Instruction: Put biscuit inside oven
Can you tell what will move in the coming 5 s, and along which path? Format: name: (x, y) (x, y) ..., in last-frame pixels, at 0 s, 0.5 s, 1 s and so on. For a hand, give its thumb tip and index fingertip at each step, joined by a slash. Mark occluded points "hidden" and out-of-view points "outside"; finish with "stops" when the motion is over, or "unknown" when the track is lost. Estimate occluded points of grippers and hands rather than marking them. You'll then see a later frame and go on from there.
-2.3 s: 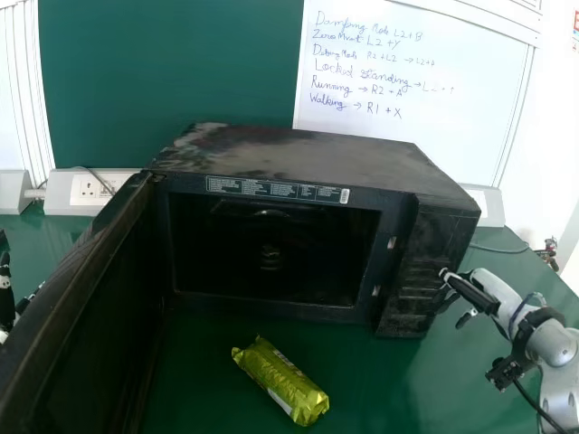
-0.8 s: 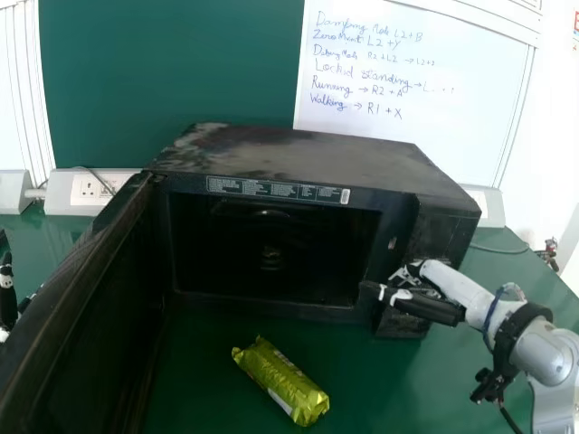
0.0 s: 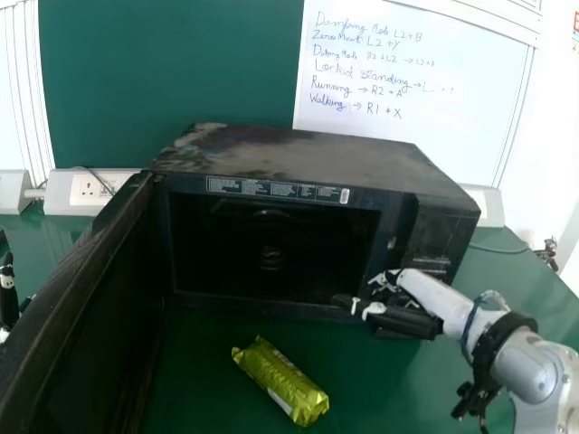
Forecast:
right robot hand: (332, 299)/(361, 291) (312, 320)/(344, 303) (292, 341)/(327, 315) (276, 355)/(312, 325) (265, 360)/(301, 331) (258, 365)/(295, 342) (258, 372)/(299, 355) (260, 382)/(302, 360) (259, 391)/(300, 363) (258, 397)/(299, 368) (257, 403)/(298, 373)

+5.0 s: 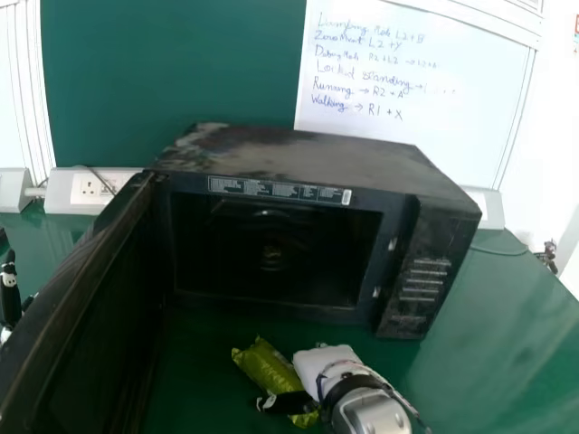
green biscuit packet: (280, 382) (282, 382) (284, 381) (287, 379) (286, 381) (286, 381) (287, 383) (290, 376) (293, 363) (287, 376) (286, 380)
left robot hand: (11, 250)/(47, 287) (10, 250)/(50, 283) (10, 250)/(52, 278) (10, 250)/(57, 272) (10, 248)/(61, 266) (10, 248)/(58, 270) (11, 248)/(53, 276) (11, 250)/(50, 282) (12, 252)/(48, 287) stops
right robot hand: (257, 403)/(298, 373) (257, 399)/(297, 370) (259, 394)/(297, 368) (266, 386)/(298, 369) (265, 386)/(298, 370) (266, 384)/(299, 369) (267, 384)/(300, 372) (269, 375)/(302, 365) (270, 360)/(304, 349) (270, 340)/(299, 326) (268, 336)/(296, 320)

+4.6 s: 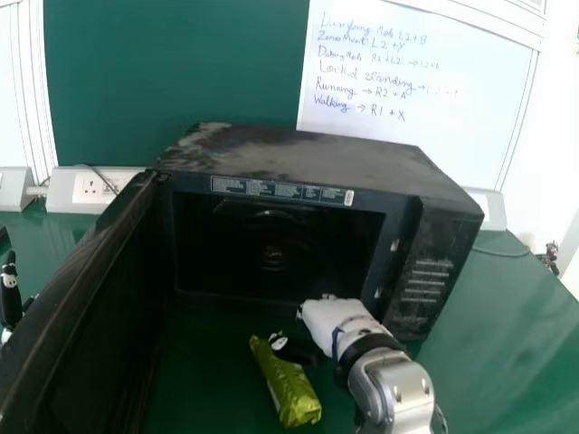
left robot hand: (12, 252)/(48, 287) (12, 251)/(48, 287) (12, 251)/(48, 287) (11, 251)/(49, 281) (10, 248)/(53, 275) (10, 248)/(56, 273) (10, 248)/(58, 269) stops
right robot hand: (271, 335)/(299, 321) (267, 336)/(296, 320) (267, 366)/(303, 344) (268, 380)/(308, 360) (264, 386)/(303, 363) (261, 388)/(299, 361) (259, 388)/(295, 360) (258, 387)/(293, 359) (260, 382)/(295, 359) (269, 374)/(302, 357) (270, 372)/(302, 358)

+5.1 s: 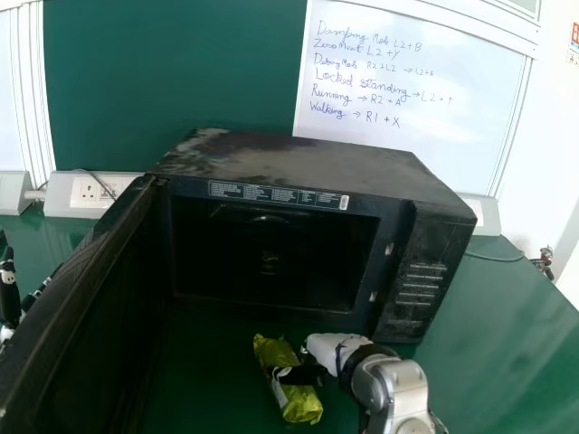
green biscuit packet: (288, 379) (281, 381) (279, 380) (277, 380) (275, 382) (276, 383) (274, 379) (276, 369) (274, 373) (274, 373) (273, 378)
left robot hand: (9, 248)/(59, 269) (9, 248)/(50, 278) (9, 248)/(46, 281) (9, 248)/(43, 285) stops
right robot hand: (270, 372)/(301, 358) (269, 382)/(300, 364) (265, 379)/(296, 365) (262, 377)/(292, 366) (260, 379)/(289, 368) (261, 379)/(291, 369) (260, 374)/(289, 364) (263, 356)/(291, 348) (267, 337)/(292, 330) (261, 346)/(290, 335) (251, 375)/(287, 355)

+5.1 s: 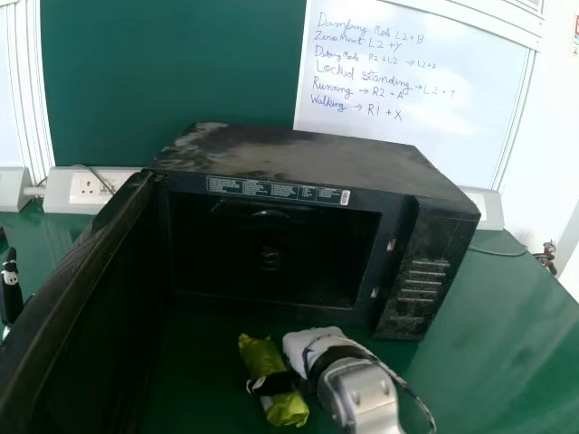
green biscuit packet: (272, 380) (268, 382) (266, 383) (265, 383) (263, 384) (267, 381) (269, 380) (272, 380) (266, 384) (261, 387) (261, 387)
right robot hand: (248, 386)/(286, 363) (244, 381)/(283, 358) (237, 386)/(274, 356) (238, 392)/(270, 358) (238, 397)/(265, 360) (243, 393)/(267, 363) (243, 389)/(269, 363) (242, 376)/(272, 356) (246, 355)/(276, 341) (245, 354)/(278, 340) (239, 373)/(277, 351)

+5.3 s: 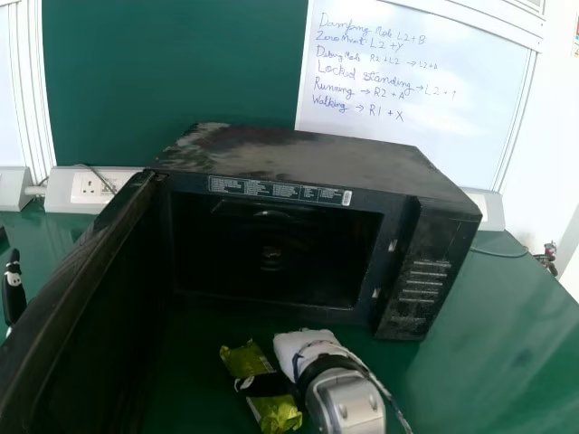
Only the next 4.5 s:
right robot hand: (235, 383)/(276, 357) (239, 367)/(275, 351) (237, 363)/(272, 350) (233, 382)/(271, 359) (231, 396)/(270, 366) (230, 398)/(268, 367) (228, 399)/(266, 368) (226, 397)/(262, 366) (223, 395)/(260, 365) (229, 396)/(264, 366)

